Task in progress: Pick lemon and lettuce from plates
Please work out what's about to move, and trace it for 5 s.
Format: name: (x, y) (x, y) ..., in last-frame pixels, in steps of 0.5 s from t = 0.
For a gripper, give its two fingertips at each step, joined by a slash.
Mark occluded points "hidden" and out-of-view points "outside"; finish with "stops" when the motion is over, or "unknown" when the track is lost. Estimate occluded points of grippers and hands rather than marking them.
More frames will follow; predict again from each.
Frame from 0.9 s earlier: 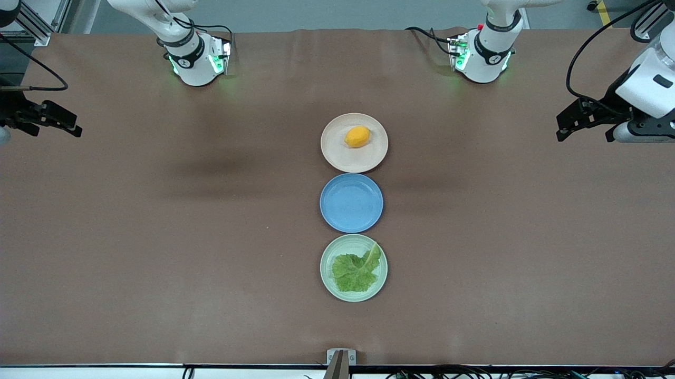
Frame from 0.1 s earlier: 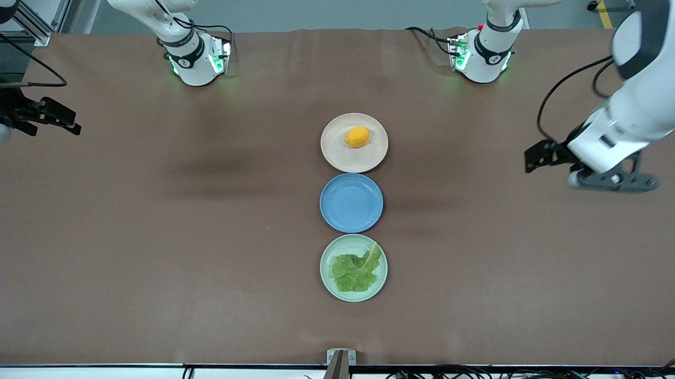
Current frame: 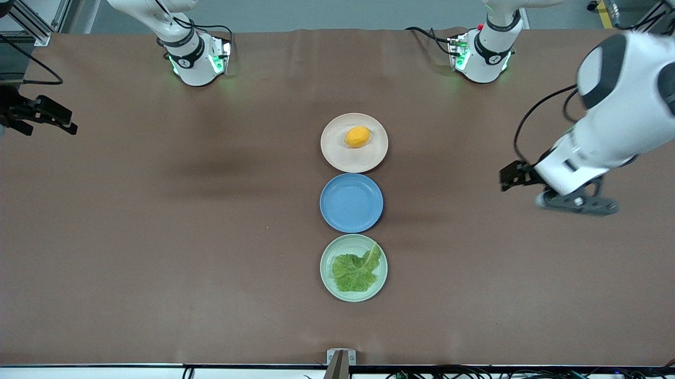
yellow lemon: (358, 136) (358, 136) (358, 136) (358, 136) (358, 136) (358, 136) (357, 137) (346, 147) (277, 186) (202, 210) (184, 219)
green lettuce leaf: (356, 270) (356, 270) (356, 270) (356, 270) (354, 271) (372, 275) (436, 257) (485, 246) (492, 241) stops
robot's left gripper: (506, 186)/(545, 191) (411, 227)/(444, 237) (362, 249)/(388, 260) (361, 256)/(379, 265) (364, 262)/(371, 265) (383, 264)/(385, 265) (466, 238)/(468, 238) (502, 231)/(503, 231) (497, 227)/(514, 227) (542, 217)/(580, 215) (578, 166)/(625, 162)
robot's right gripper: (34, 132)/(75, 131) (53, 163)/(91, 163) (108, 175)/(140, 186) (208, 166)/(232, 185) (302, 131)/(319, 153) (339, 125)/(352, 145) (349, 129)/(360, 147) (341, 142)/(351, 154) (271, 183)/(286, 193) (193, 213)/(210, 217) (174, 220)/(192, 220)

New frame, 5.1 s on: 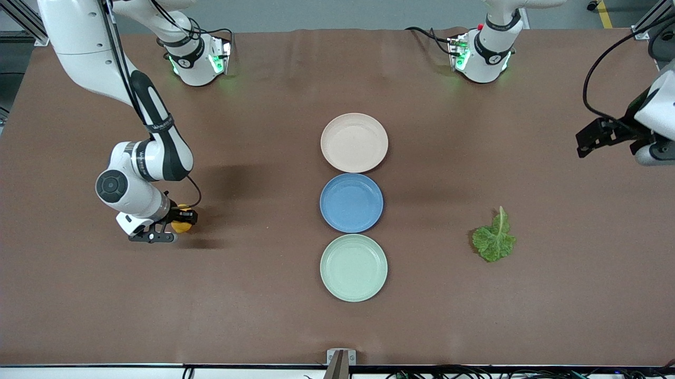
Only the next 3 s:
robot's left gripper: (581, 154)/(629, 151) (573, 128)/(620, 127) (567, 118)/(613, 119) stops
robot's right gripper: (175, 221)/(192, 222) (177, 226)/(196, 227) (161, 227)/(190, 227) (103, 212)/(136, 210) (60, 197)/(97, 196) (53, 183)/(91, 182) (40, 160)/(80, 159)

